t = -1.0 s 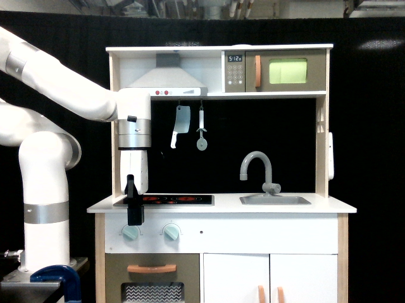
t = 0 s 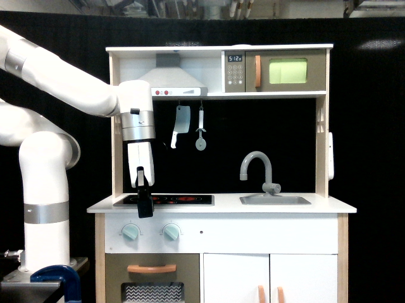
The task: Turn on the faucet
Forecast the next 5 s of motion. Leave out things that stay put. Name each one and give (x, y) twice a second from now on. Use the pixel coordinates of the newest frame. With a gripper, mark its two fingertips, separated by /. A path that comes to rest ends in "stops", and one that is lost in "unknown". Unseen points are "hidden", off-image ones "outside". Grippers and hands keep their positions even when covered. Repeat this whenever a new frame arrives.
gripper: (149, 206)/(147, 212) (154, 190)/(166, 194) (160, 169)/(186, 173) (161, 168)/(192, 171) (163, 174)/(195, 175) (169, 172)/(201, 173) (173, 171)/(204, 171) (184, 170)/(214, 170) (197, 171)/(225, 171) (206, 171)/(233, 171) (210, 170)/(237, 171)

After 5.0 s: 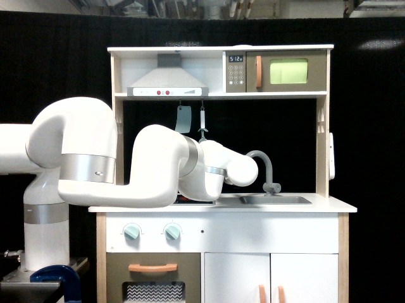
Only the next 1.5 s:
gray toy faucet: (261, 172) (267, 173) hidden (271, 173)
gripper: (210, 170)/(237, 171) (233, 171)/(262, 171) (247, 170)/(276, 171) (228, 165)/(258, 165)

